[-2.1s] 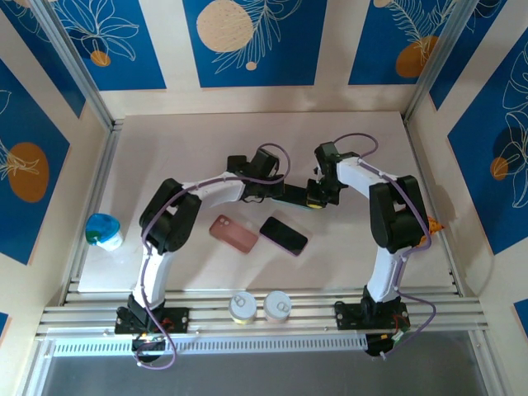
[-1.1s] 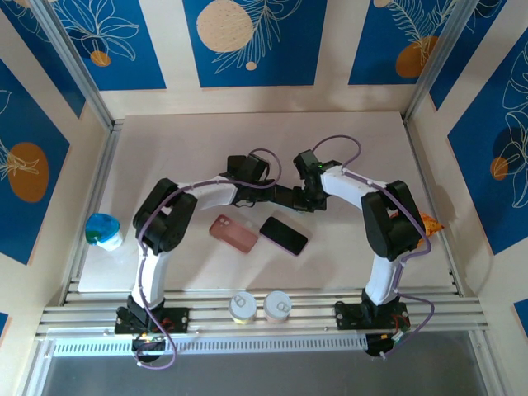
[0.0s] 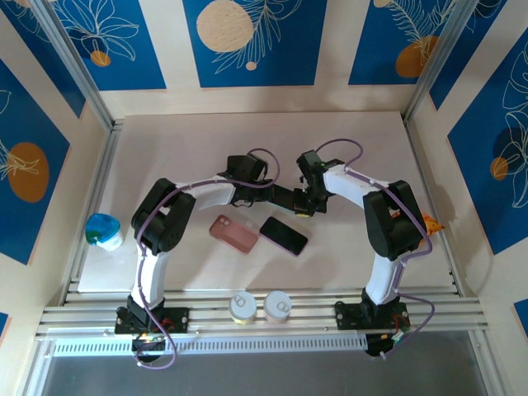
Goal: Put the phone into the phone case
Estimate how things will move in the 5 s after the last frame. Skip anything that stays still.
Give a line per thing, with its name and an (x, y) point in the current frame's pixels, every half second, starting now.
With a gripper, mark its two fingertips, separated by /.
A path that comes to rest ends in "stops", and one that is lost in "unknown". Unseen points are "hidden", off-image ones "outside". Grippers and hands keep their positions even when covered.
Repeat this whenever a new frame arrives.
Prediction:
robot's right gripper: (300, 214)/(300, 214) (302, 212)/(302, 212) (301, 214)/(301, 214) (300, 216)/(300, 216) (299, 217)/(299, 217) (299, 214)/(299, 214) (307, 188)/(307, 188) (306, 200)/(306, 200) (304, 202)/(304, 202) (300, 206)/(300, 206) (288, 212)/(288, 212)

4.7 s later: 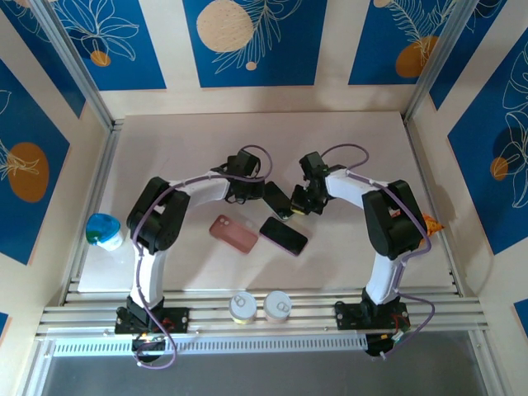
black phone: (278, 200) (271, 193) (266, 186) (261, 178) (257, 171) stops
clear phone case: (278, 201) (271, 194) (266, 186) (261, 179) (257, 172) stops
robot's left gripper: (261, 194)/(261, 194) (261, 182)/(261, 182) (251, 174)/(251, 174) (233, 175)/(233, 175) (230, 178)/(230, 178) (229, 179)/(229, 179) (230, 199)/(230, 199) (228, 227)/(228, 227) (224, 232)/(224, 232) stops
robot's right gripper: (296, 211)/(296, 211) (282, 208)/(282, 208) (276, 199)/(276, 199) (268, 193)/(268, 193) (262, 186)/(262, 187) (264, 187)/(264, 187) (263, 184)/(281, 185) (273, 237)/(298, 227) (273, 241)/(297, 231) (272, 252)/(296, 242) (273, 250)/(296, 239)

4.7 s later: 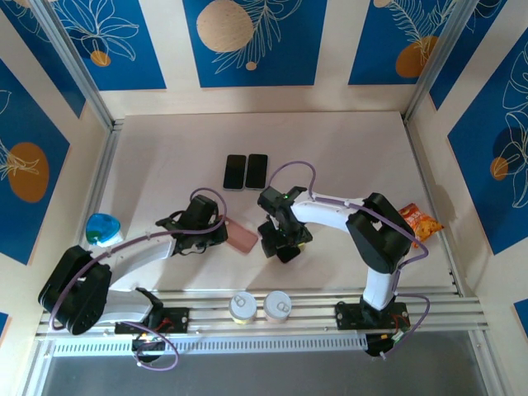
purple-edged phone: (280, 241) (280, 240) (280, 239) (279, 236) (276, 230) (276, 227) (275, 226) (273, 217) (275, 206) (278, 203) (280, 202)
robot's left gripper: (225, 235)/(225, 235) (225, 234)/(225, 234) (225, 233)/(225, 233) (237, 222)/(243, 221) (252, 222)/(261, 220) (262, 216)/(268, 213) (268, 213)/(269, 213) (266, 207)/(267, 207) (263, 197)/(264, 197) (268, 192)/(268, 192) (266, 188)/(267, 187)
robot's right gripper: (274, 254)/(298, 244) (274, 250)/(294, 238) (276, 248)/(291, 239) (274, 241)/(289, 231) (271, 237)/(286, 228) (270, 234)/(285, 226) (269, 230)/(283, 223) (279, 224)/(298, 222) (287, 222)/(300, 229) (282, 211)/(290, 218) (289, 205)/(290, 206)

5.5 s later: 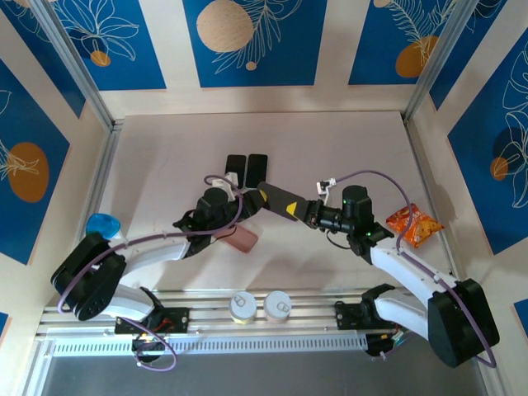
purple-edged phone: (281, 201) (288, 206) (294, 210) (296, 214) (288, 224) (275, 229) (263, 227) (250, 226) (245, 226) stops
pink phone case: (234, 233) (234, 233) (234, 233) (241, 232) stops
robot's left gripper: (259, 199)/(265, 196) (240, 206)/(251, 203) (241, 235)/(241, 235) (256, 239)/(256, 239) (259, 226)/(259, 226) (217, 220)/(217, 220) (219, 219)/(219, 219) (222, 219)/(222, 219) stops
robot's right gripper: (289, 209)/(290, 209) (292, 220)/(293, 220) (303, 214)/(304, 215) (304, 216)/(305, 217) (302, 224)/(303, 225) (276, 231)/(277, 232) (261, 226)/(262, 227) (255, 227)/(256, 227) (253, 228)/(254, 229) stops

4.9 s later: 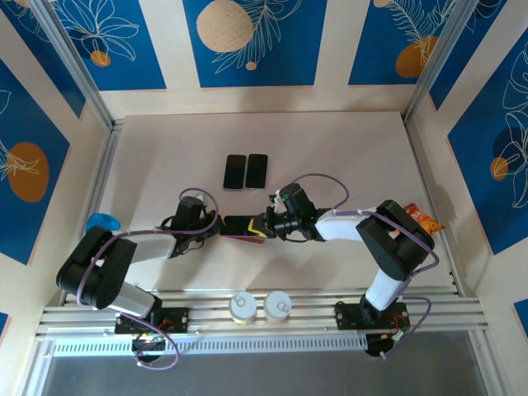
robot's left gripper: (222, 222)/(222, 222) (213, 231)/(213, 231) (214, 234)/(214, 234) (216, 232)/(216, 232) (218, 232)/(218, 232) (218, 231)/(218, 231) (219, 232)/(219, 232) (225, 229)/(225, 229) (225, 228)/(225, 228) (229, 223)/(229, 223) (234, 218)/(234, 218)
robot's right gripper: (250, 228)/(251, 229) (250, 228)/(251, 229) (250, 228)/(251, 229) (250, 228)/(251, 229) (250, 229)/(251, 229) (250, 229)/(252, 229) (253, 231)/(255, 233) (255, 237)/(262, 241) (255, 238)/(266, 243) (254, 238)/(267, 244) (257, 242)/(272, 248)

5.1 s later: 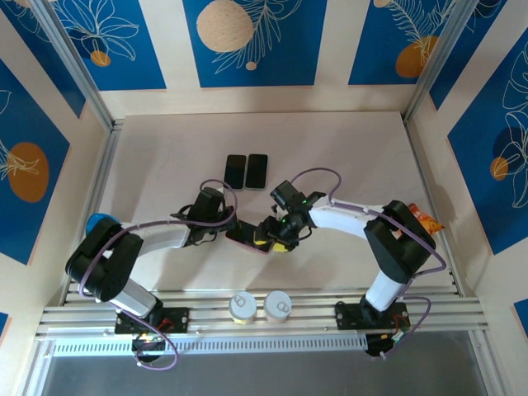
pink phone case: (249, 237) (249, 237) (249, 236) (248, 236) (246, 236) (246, 235) (245, 235) (243, 234) (252, 229) stops
robot's left gripper: (235, 218)/(235, 218) (239, 216)/(239, 216) (242, 219)/(242, 219) (242, 219)/(242, 219) (241, 218)/(241, 218) (240, 218)/(240, 218) (240, 218)/(240, 218) (241, 217)/(241, 217) (245, 211)/(245, 211) stops
robot's right gripper: (258, 243)/(274, 248) (269, 247)/(269, 247) (268, 250)/(268, 250) (264, 251)/(264, 251) (264, 252)/(264, 252) (264, 254)/(264, 254) (261, 255)/(262, 255) (256, 257)/(256, 257) (265, 244)/(265, 244) (267, 229)/(267, 229) (268, 235)/(268, 235)

